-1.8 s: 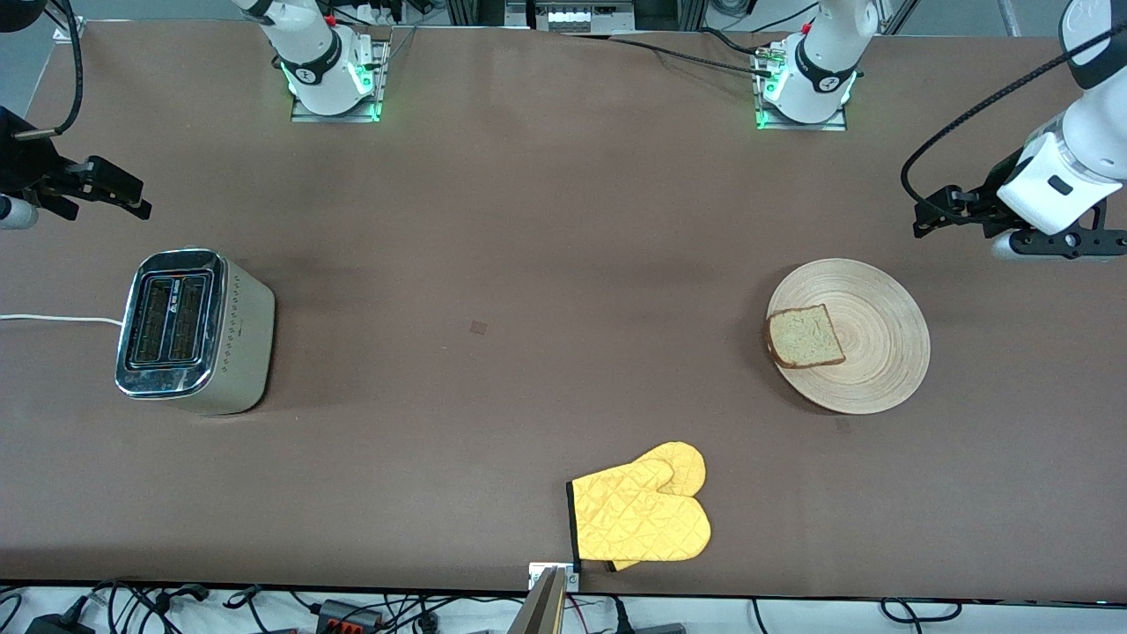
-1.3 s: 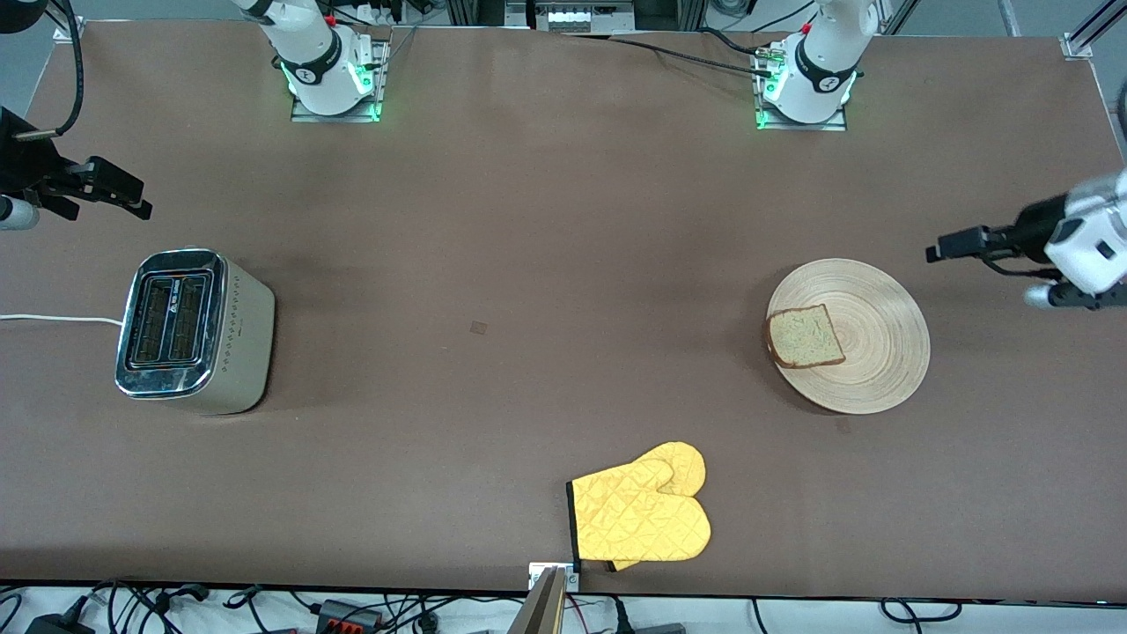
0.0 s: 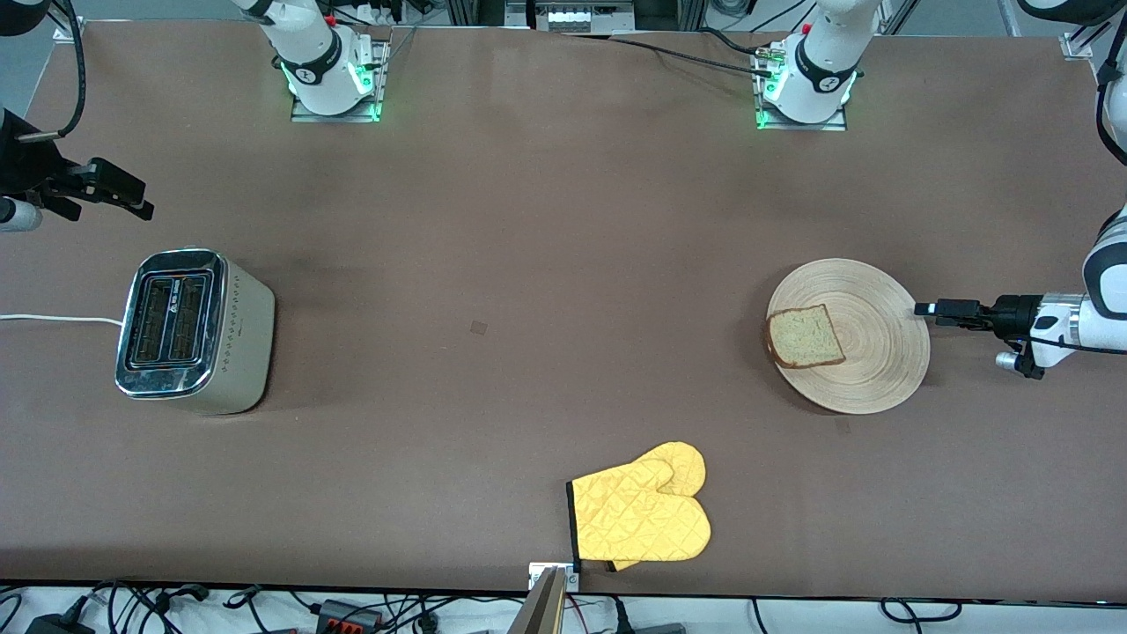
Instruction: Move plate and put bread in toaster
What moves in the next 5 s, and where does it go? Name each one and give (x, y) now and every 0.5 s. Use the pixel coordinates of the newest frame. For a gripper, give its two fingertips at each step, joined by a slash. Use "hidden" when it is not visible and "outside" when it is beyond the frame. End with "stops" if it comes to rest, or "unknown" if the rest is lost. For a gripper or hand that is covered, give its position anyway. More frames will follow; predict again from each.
round wooden plate: (849, 336) (841, 336) (833, 335) (803, 335) (698, 330) (587, 319) (511, 314) (502, 311) stops
slice of bread: (805, 336) (796, 336) (786, 336) (755, 336) (650, 327) (539, 316) (465, 312) (457, 308) stops
robot's left gripper: (916, 309)/(936, 319) (900, 314)/(915, 321) (900, 316)/(904, 318) (872, 316)/(873, 317) (760, 314)/(761, 315) (628, 301)/(629, 301) (577, 300)/(579, 301) (557, 294)/(559, 295) (563, 304)/(579, 312) (675, 326)/(700, 343) (812, 312)/(854, 335)
robot's right gripper: (82, 214)/(148, 214) (82, 214)/(148, 214) (82, 214)/(148, 214) (82, 214)/(148, 214) (86, 216)/(151, 216) (107, 231)/(171, 230) (197, 269)/(253, 263) (253, 287)/(306, 279) (296, 293)/(344, 285) (342, 306)/(386, 298) (377, 308)/(417, 302)

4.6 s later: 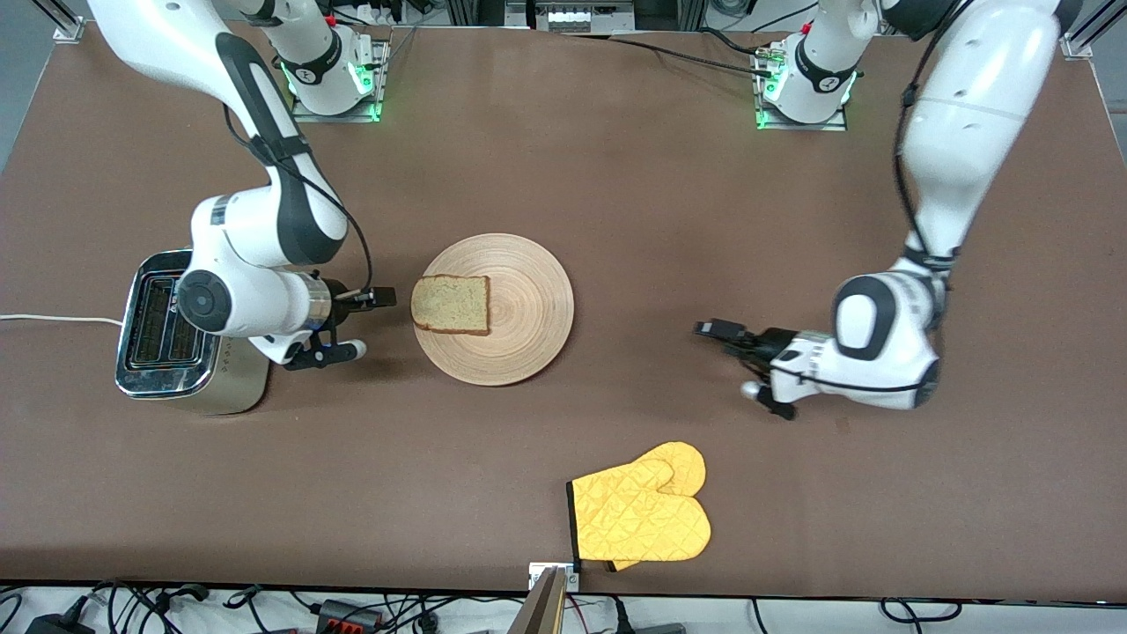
slice of bread: (451, 305) (451, 305) (451, 305) (451, 305) (450, 306) (431, 309) (368, 307) (305, 304) (220, 297) (139, 290) (156, 304)
robot's left gripper: (694, 327)/(719, 345) (823, 307)/(868, 330) (885, 260)/(947, 277) (911, 252)/(978, 253) (913, 251)/(981, 255) (902, 240)/(967, 243) (900, 235)/(964, 236) (893, 231)/(958, 233) stops
robot's right gripper: (347, 307)/(391, 299) (380, 309)/(417, 303) (405, 306)/(432, 301) (407, 307)/(424, 304) (411, 307)/(418, 306) (404, 316)/(408, 315) (385, 323)/(389, 323) (286, 314)/(290, 314) (170, 280)/(176, 279) (86, 278)/(93, 278) (99, 288)/(106, 287)

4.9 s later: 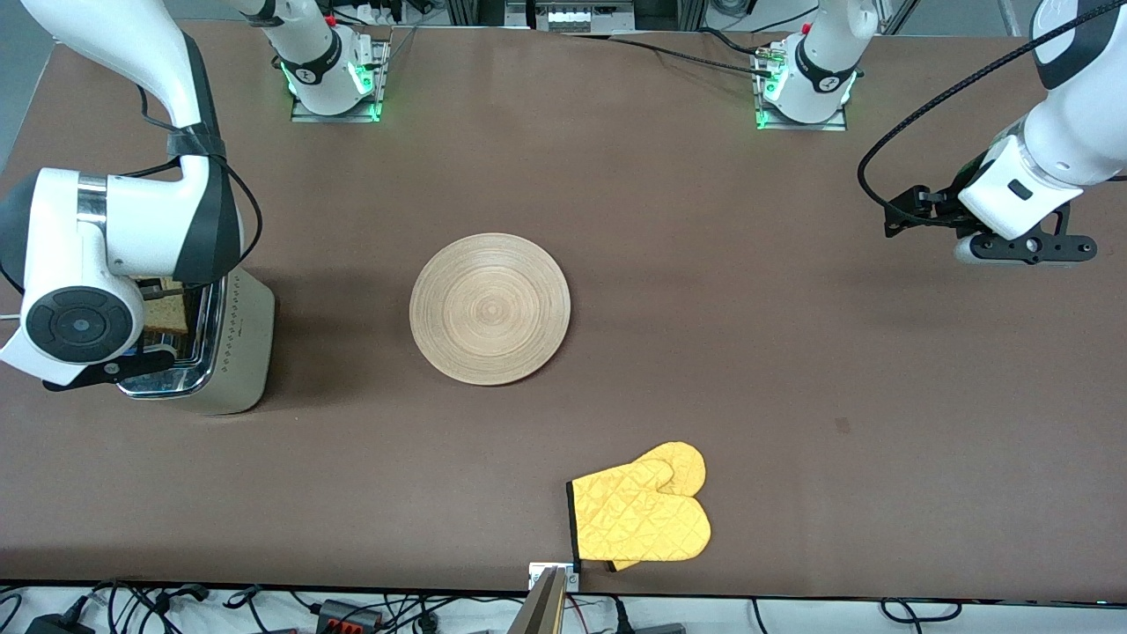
slice of bread: (155, 303) (161, 306) (174, 310) stops
robot's right gripper: (100, 287)/(107, 286) (103, 289)/(110, 289) (118, 289)/(125, 289) (127, 295)/(134, 295) (125, 300)/(132, 300) (127, 301)/(133, 301) (119, 301)/(125, 301) (123, 300)/(129, 300) (136, 303)/(142, 302) (125, 309)/(164, 309) (121, 299)/(195, 300)

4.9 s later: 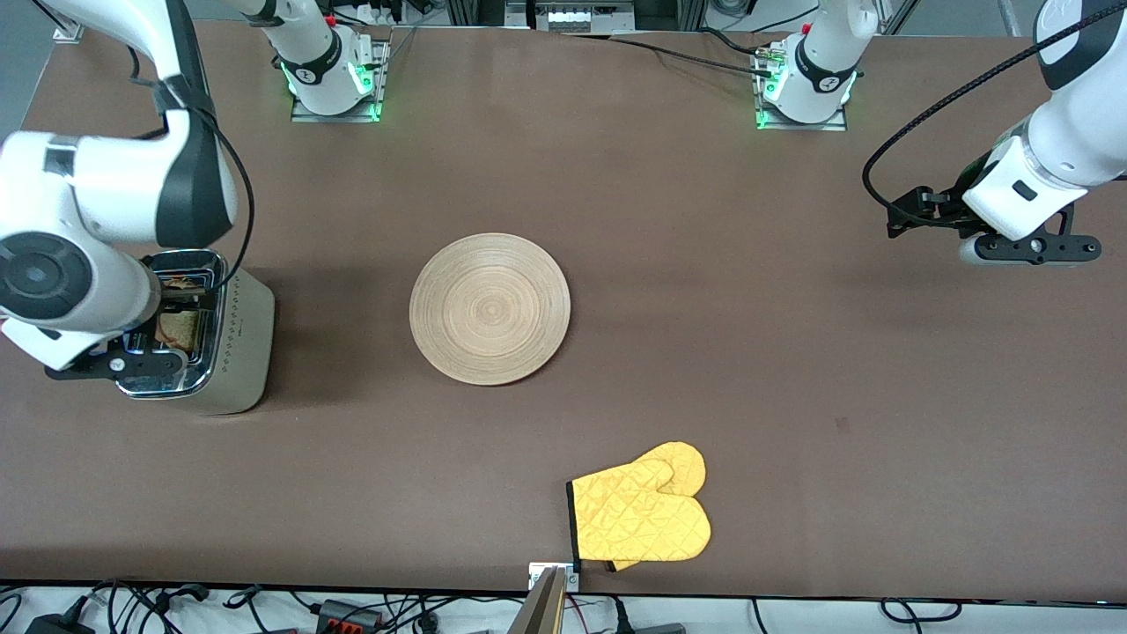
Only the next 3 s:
robot's right gripper: (117, 302)/(192, 302) (148, 295)/(217, 296) (136, 292)/(201, 295) (82, 303)/(147, 309) (57, 298)/(125, 302) (84, 260)/(149, 263) (77, 237)/(145, 241)

